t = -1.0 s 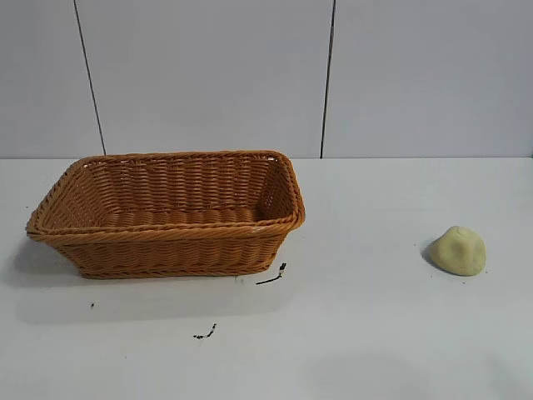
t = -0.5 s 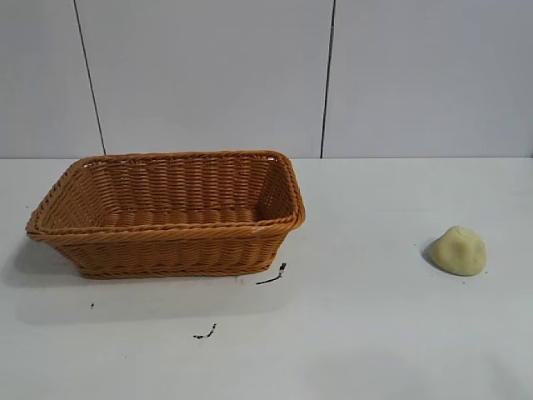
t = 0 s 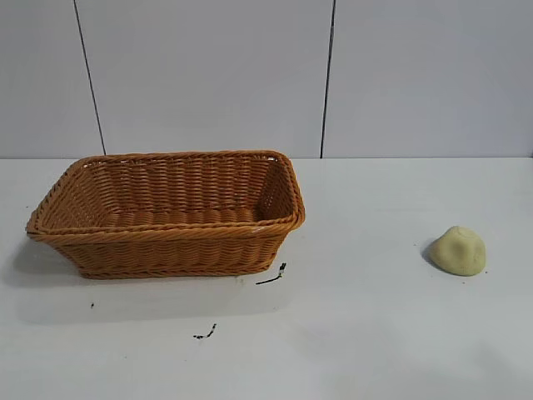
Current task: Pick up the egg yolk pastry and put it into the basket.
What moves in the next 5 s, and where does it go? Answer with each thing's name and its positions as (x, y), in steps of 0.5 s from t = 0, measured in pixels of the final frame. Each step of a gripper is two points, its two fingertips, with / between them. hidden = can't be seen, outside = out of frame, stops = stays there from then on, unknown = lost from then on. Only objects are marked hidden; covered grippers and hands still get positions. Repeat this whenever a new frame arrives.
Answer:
pale yellow egg yolk pastry: (457, 251) (457, 251) (457, 251) (457, 251) (457, 251) (457, 248) (457, 185) (457, 122) (387, 83) (263, 107) (196, 152)
black robot gripper: outside outside (480, 143)/(531, 139) (433, 192)/(514, 188) (420, 249)/(495, 245) (420, 259)/(491, 255) (430, 196)/(486, 185) (440, 133)/(482, 116) (372, 95)/(409, 74) (250, 119)/(285, 96) (181, 153)/(219, 131)

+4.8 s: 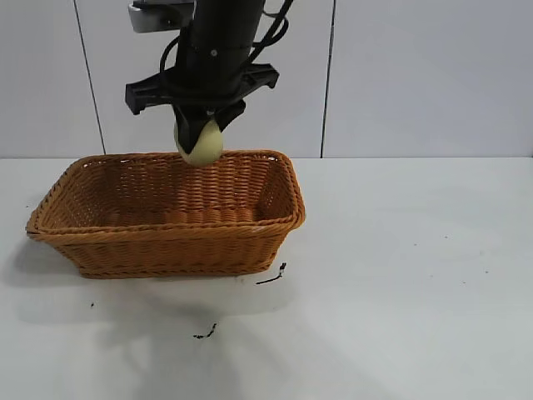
pale yellow egg yolk pastry: (198, 140) (193, 169) (188, 198) (186, 214) stops
black robot gripper: (187, 152)/(219, 131) (172, 153)/(220, 132) (157, 154)/(220, 134) (193, 127)/(262, 112) (312, 93)/(378, 86) (390, 97)/(457, 95) (417, 78)/(491, 76) outside outside outside outside

